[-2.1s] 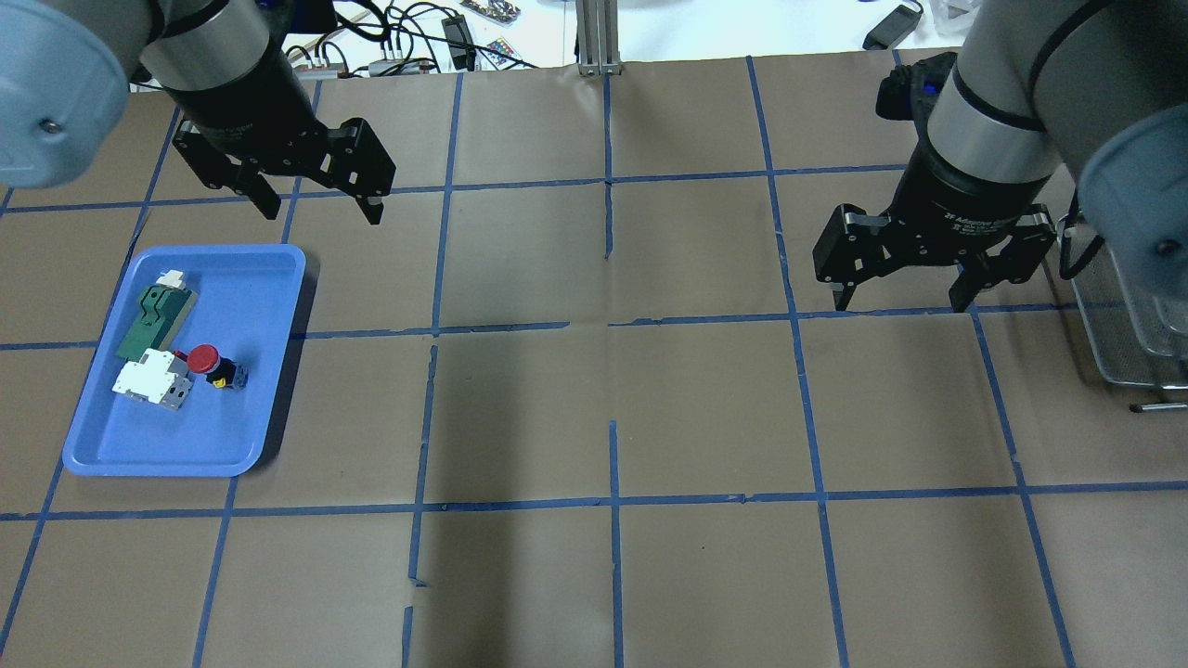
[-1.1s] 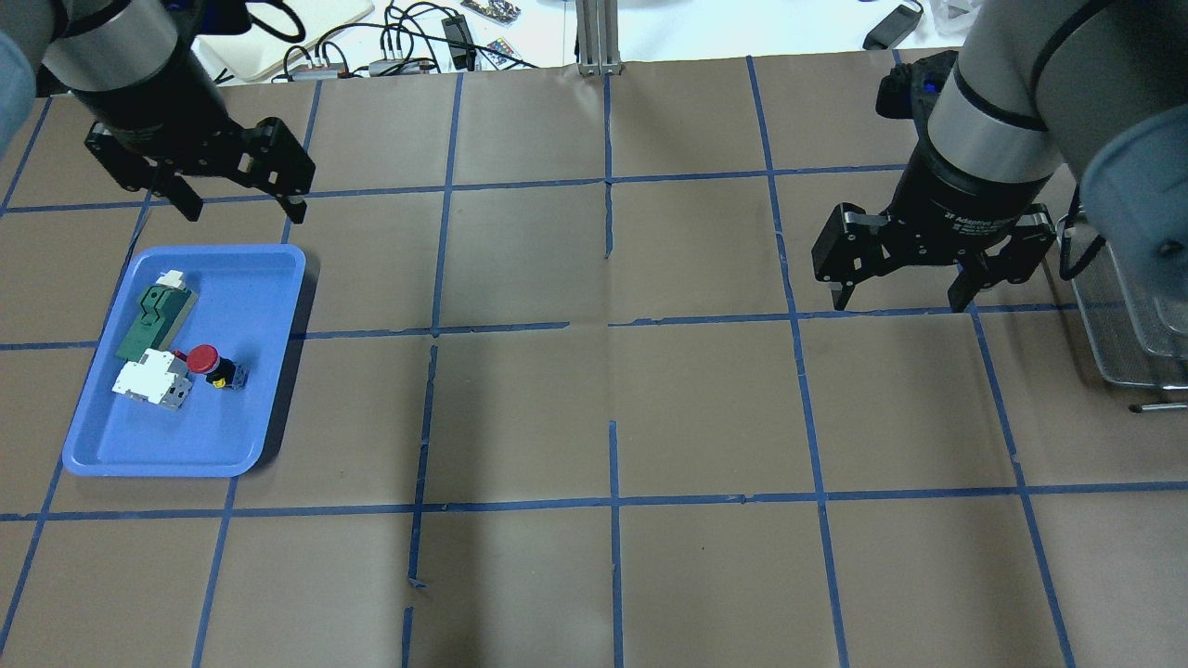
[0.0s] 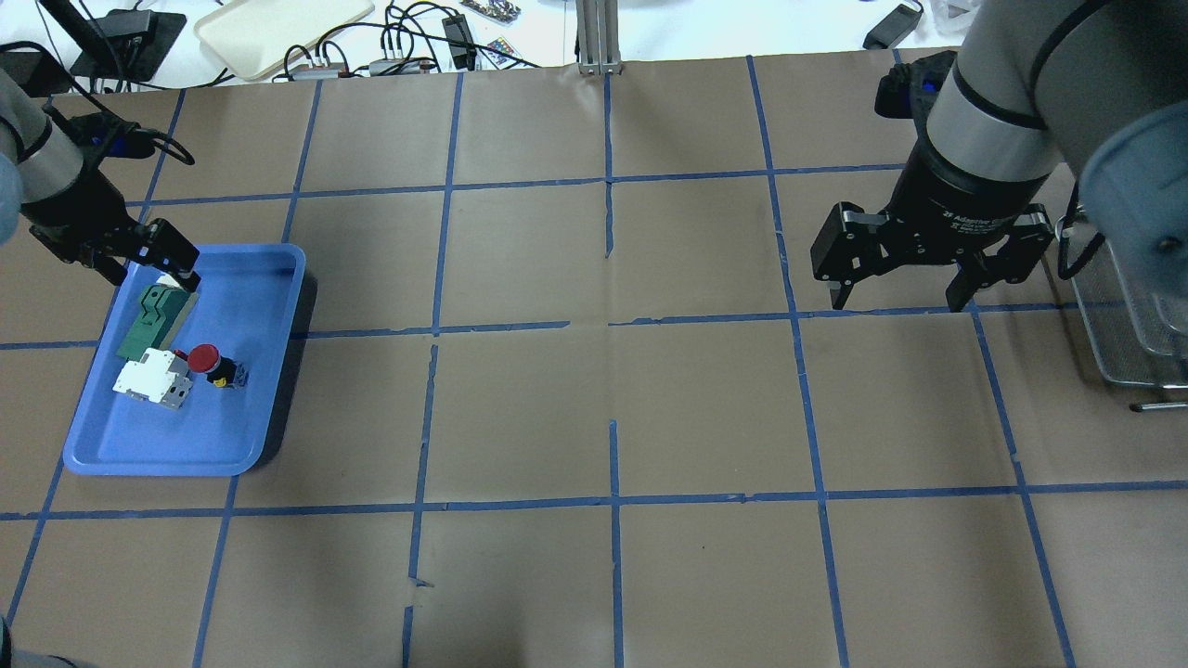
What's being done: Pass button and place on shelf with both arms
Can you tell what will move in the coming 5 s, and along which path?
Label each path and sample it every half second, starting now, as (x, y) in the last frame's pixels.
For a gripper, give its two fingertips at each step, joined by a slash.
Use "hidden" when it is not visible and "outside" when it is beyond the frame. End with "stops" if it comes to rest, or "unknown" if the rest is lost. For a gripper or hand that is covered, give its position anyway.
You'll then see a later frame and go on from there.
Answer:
red push button: (215, 367) (215, 367) (215, 367) (215, 367) (215, 367) (246, 349) (362, 293) (478, 236) (576, 180) (641, 143) (684, 138)
robot's left gripper: (125, 282)/(193, 287) (164, 335)/(226, 337) (182, 352)/(243, 353) (196, 356)/(233, 357) (198, 357)/(228, 358) (201, 350)/(228, 350) (290, 306)/(312, 300) (458, 237)/(474, 223) (553, 182)/(567, 158) (619, 141)/(634, 113) (658, 145)/(676, 115)
robot's right gripper: (841, 303)/(948, 306) (844, 304)/(952, 308) (841, 302)/(948, 306) (841, 301)/(948, 304) (841, 299)/(948, 303) (842, 292)/(949, 296) (843, 273)/(949, 287) (833, 212)/(915, 267) (818, 136)/(867, 228) (816, 83)/(832, 192) (810, 50)/(815, 157)

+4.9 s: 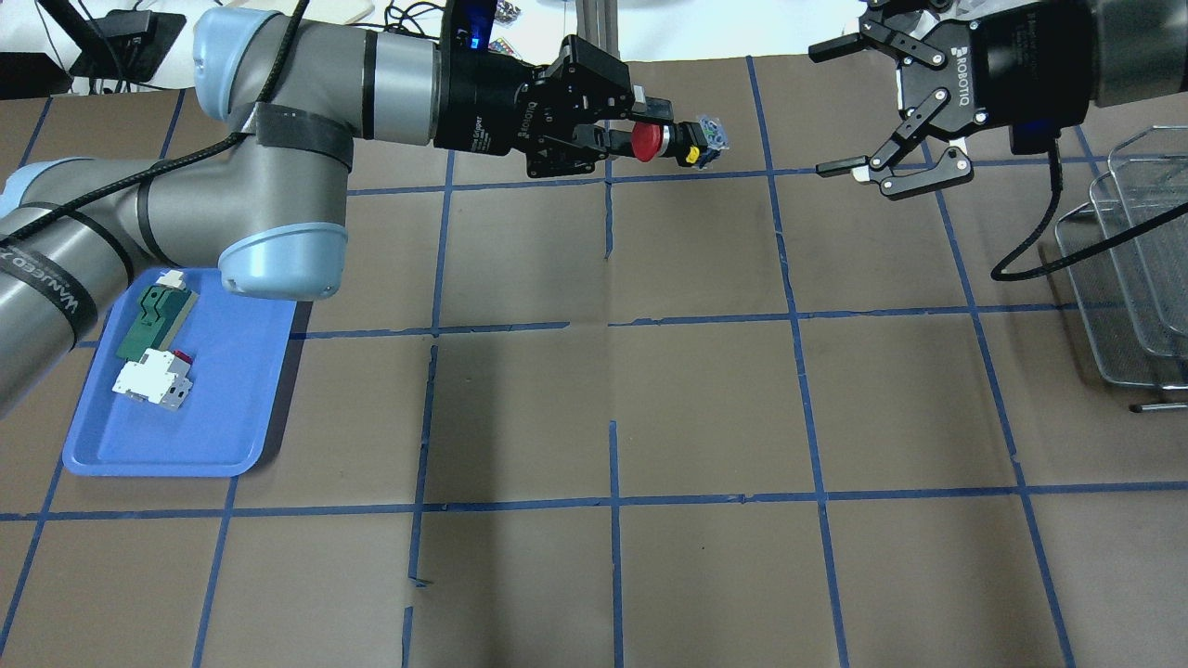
red push button: (679, 141) (697, 129) (705, 123) (705, 122) (705, 122) (705, 122) (705, 122) (705, 122) (707, 120) (708, 115) (725, 105)
robot's left gripper: (651, 145)/(669, 115) (670, 137)/(690, 104) (677, 127)/(697, 93) (679, 129)/(699, 95) (679, 128)/(699, 94) (679, 128)/(699, 93) (679, 128)/(699, 94) (679, 127)/(699, 93) (678, 127)/(698, 93) (677, 129)/(698, 93) (654, 145)/(697, 66)
robot's right gripper: (811, 60)/(817, 167) (790, 47)/(794, 150) (767, 57)/(769, 155) (732, 70)/(735, 165) (716, 93)/(720, 184) (717, 93)/(721, 184) (718, 84)/(719, 174) (714, 91)/(715, 173) (707, 96)/(707, 161) (702, 100)/(701, 145) (705, 99)/(704, 142)

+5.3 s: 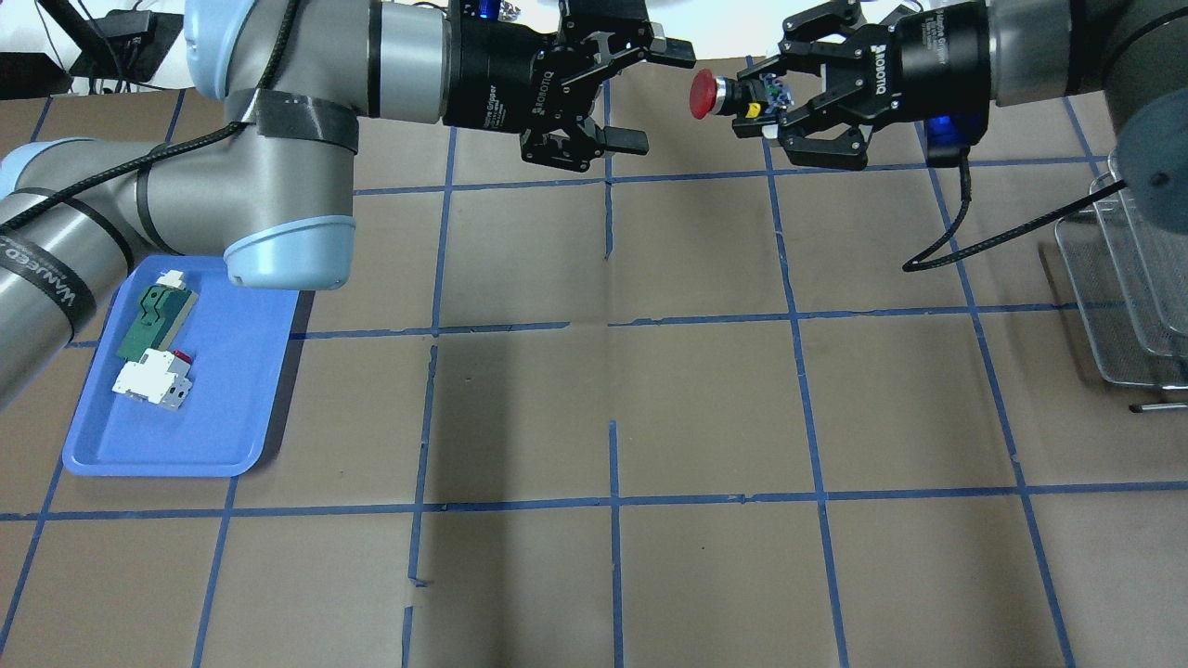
red push button: (741, 96) (824, 123) (954, 179) (1096, 213) (1169, 226) hidden hidden hidden hidden hidden hidden
robot's left gripper: (649, 140)/(691, 60) (600, 115)/(653, 33) (503, 149)/(575, 84) (381, 197)/(468, 171) (316, 219)/(407, 221) (306, 223)/(396, 232) (291, 208)/(383, 216) (276, 206)/(368, 211) stops
robot's right gripper: (734, 85)/(732, 129) (815, 102)/(823, 147) (927, 162)/(957, 190) (1107, 201)/(1148, 212) outside outside outside outside outside (1028, 205)/(1145, 207) (928, 272)/(1048, 278)

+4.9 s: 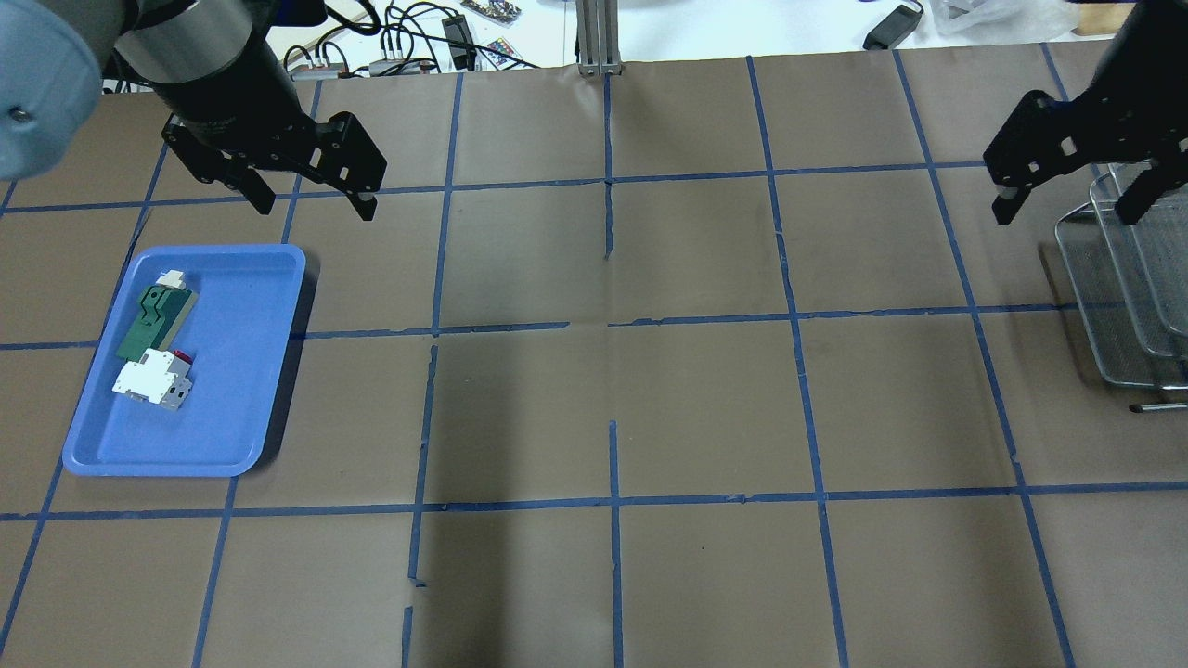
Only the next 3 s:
robot's right gripper: (957, 251)/(1076, 255) (891, 298)/(1012, 303) (871, 304)/(990, 308) (858, 323)/(974, 326) (843, 290)/(954, 295) (837, 283)/(946, 290) (837, 281)/(947, 288)

